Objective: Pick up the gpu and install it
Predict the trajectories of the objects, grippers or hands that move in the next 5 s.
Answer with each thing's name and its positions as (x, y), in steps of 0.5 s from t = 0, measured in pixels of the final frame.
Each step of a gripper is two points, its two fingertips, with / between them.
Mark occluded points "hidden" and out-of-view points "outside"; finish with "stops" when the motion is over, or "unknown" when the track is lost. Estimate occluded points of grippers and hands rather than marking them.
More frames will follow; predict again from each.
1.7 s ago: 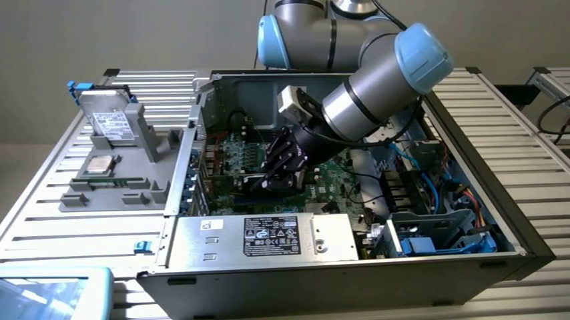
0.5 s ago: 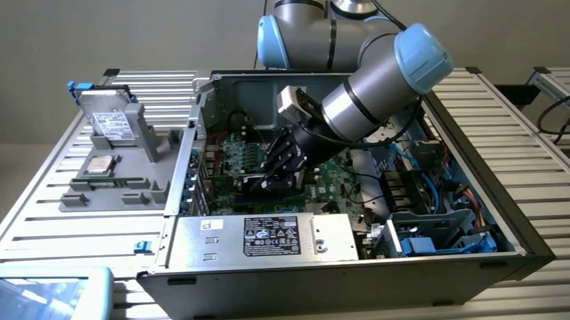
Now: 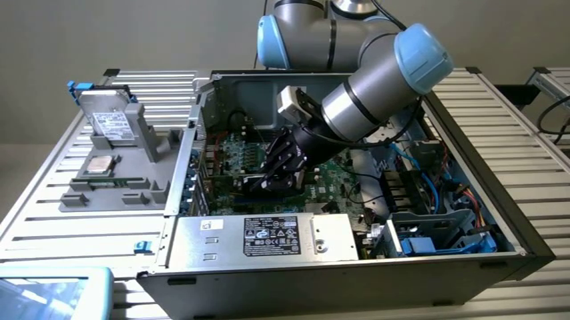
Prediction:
gripper: (256, 183)/(256, 191) (256, 183)/(256, 191) (256, 183)/(257, 191) (257, 183)/(257, 191) (256, 183)/(257, 191) (256, 183)/(257, 191) (256, 183)/(257, 191) (256, 182)/(257, 192) (257, 178)/(258, 193) (257, 170)/(257, 185) (256, 161)/(257, 176)

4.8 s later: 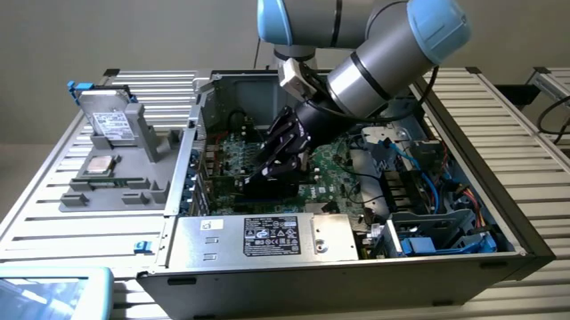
gripper: (256, 165)/(257, 180) (256, 157)/(257, 172) (257, 155)/(257, 171) (257, 155)/(257, 171) (257, 155)/(257, 171) (257, 155)/(258, 171) (264, 159)/(264, 174) (271, 162)/(272, 177) (274, 162)/(275, 177) (278, 166)/(278, 173) (284, 169)/(284, 170)

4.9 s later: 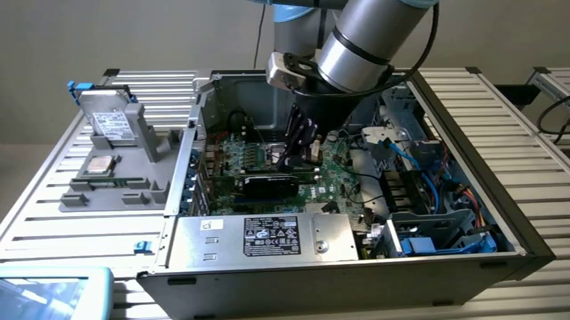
gripper: (283, 170)/(283, 170) (284, 169)/(285, 170) (286, 170)/(286, 171) (285, 170)/(285, 171) (278, 170)/(279, 171) (276, 171)/(276, 172) (275, 171)/(275, 172) (270, 171)/(270, 172) (266, 172)/(267, 172) stops

